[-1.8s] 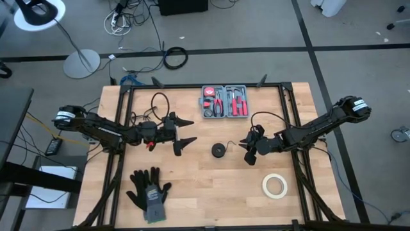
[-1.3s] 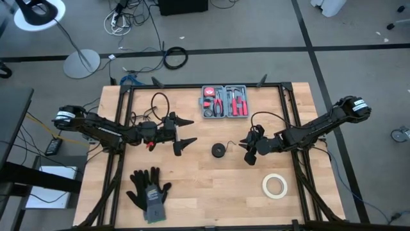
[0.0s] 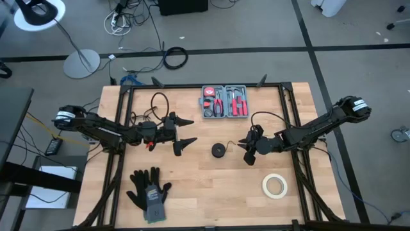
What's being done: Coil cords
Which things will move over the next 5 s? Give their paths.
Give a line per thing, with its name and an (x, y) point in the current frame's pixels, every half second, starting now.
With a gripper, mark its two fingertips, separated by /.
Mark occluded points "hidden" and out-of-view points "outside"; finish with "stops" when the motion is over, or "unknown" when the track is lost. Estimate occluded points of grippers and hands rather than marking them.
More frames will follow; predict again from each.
black wire spool: (218, 150) (218, 150) (218, 150) (218, 150) (217, 150) (210, 149) (205, 147) (202, 144) (201, 142) stops
thin dark cord: (230, 143) (230, 143) (230, 143) (230, 143) (229, 144) (222, 152) (215, 156) (209, 155) stops
robot's left gripper: (194, 122)/(197, 137) (194, 122)/(197, 137) (195, 121)/(198, 136) (208, 123)/(214, 137) (212, 133)/(218, 147) (207, 133)/(213, 147) (201, 132)/(207, 145) (191, 127)/(198, 139) stops
robot's right gripper: (238, 144)/(239, 142) (237, 144)/(239, 142) (237, 144)/(238, 141) (236, 143)/(238, 140) (236, 144)/(237, 141) (236, 144)/(237, 141) (228, 150)/(229, 147) (215, 157)/(215, 154) (207, 153)/(207, 150) (204, 156)/(205, 152) (205, 154)/(205, 153)

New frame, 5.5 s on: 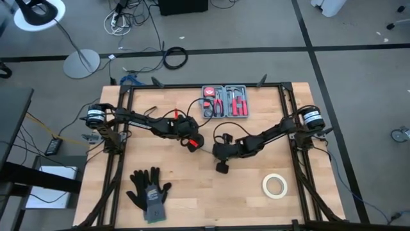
thin dark cord: (210, 153) (224, 151) (232, 156) (231, 158) (231, 158) (231, 158) (231, 158) (231, 157) (234, 157) (241, 157) (247, 158)
robot's right gripper: (215, 155)/(215, 155) (257, 159)/(257, 159) (266, 160)/(267, 160) (241, 157)/(242, 152) (213, 153)/(214, 148) (208, 150)/(210, 145) (207, 151)/(208, 146) (201, 154)/(203, 150) (217, 159)/(217, 158) (263, 165)/(263, 165) (248, 162)/(249, 159)

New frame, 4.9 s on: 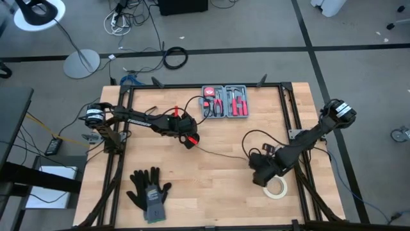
thin dark cord: (247, 157) (248, 158) (249, 157) (249, 157) (249, 157) (251, 158) (250, 158) (250, 158) (251, 158) (254, 159) (256, 160)
robot's right gripper: (256, 167)/(257, 165) (214, 154)/(216, 148) (199, 152)/(201, 145) (199, 150)/(201, 143) (205, 151)/(205, 151) (257, 165)/(257, 165) (228, 154)/(228, 154) (202, 149)/(204, 143) (209, 150)/(209, 150) (251, 168)/(251, 168) (264, 172)/(264, 170)

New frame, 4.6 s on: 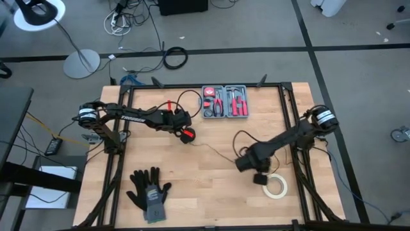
thin dark cord: (254, 159) (257, 160) (257, 160) (258, 162) (260, 163) (261, 164) (261, 165) stops
robot's right gripper: (263, 169)/(264, 169) (257, 174)/(257, 170) (214, 155)/(215, 148) (195, 149)/(196, 142) (214, 155)/(214, 155) (266, 171)/(266, 171) (253, 173)/(253, 172) (213, 158)/(213, 153) (194, 155)/(195, 149) (221, 159)/(221, 158) (269, 177)/(269, 177)

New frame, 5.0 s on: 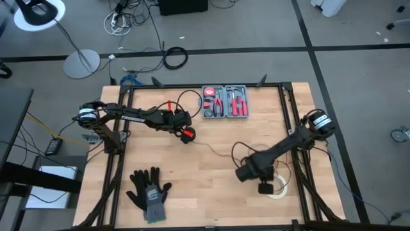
robot's right gripper: (269, 177)/(269, 177) (278, 185)/(278, 185) (247, 162)/(247, 160) (209, 154)/(210, 148) (195, 154)/(196, 147) (218, 157)/(218, 157) (260, 168)/(260, 168) (271, 169)/(272, 168) (249, 159)/(251, 155) (215, 147)/(216, 141) (195, 148)/(196, 142)

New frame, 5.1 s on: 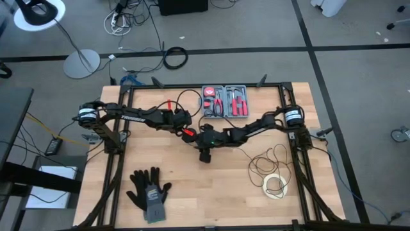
robot's left gripper: (180, 123)/(190, 132) (179, 124)/(190, 133) (178, 124)/(189, 133) (179, 124)/(189, 133) (179, 124)/(189, 133) (179, 124)/(190, 133) (180, 124)/(190, 133) (178, 123)/(189, 132) (179, 123)/(190, 132) (181, 122)/(192, 131) (183, 114)/(192, 125)
robot's right gripper: (194, 147)/(195, 141) (207, 150)/(207, 149) (243, 160)/(243, 160) (270, 169)/(270, 168) (247, 157)/(248, 153) (210, 146)/(211, 142) (203, 146)/(203, 144) (229, 155)/(229, 155) (261, 163)/(261, 163) (255, 157)/(256, 154) (235, 145)/(236, 141)

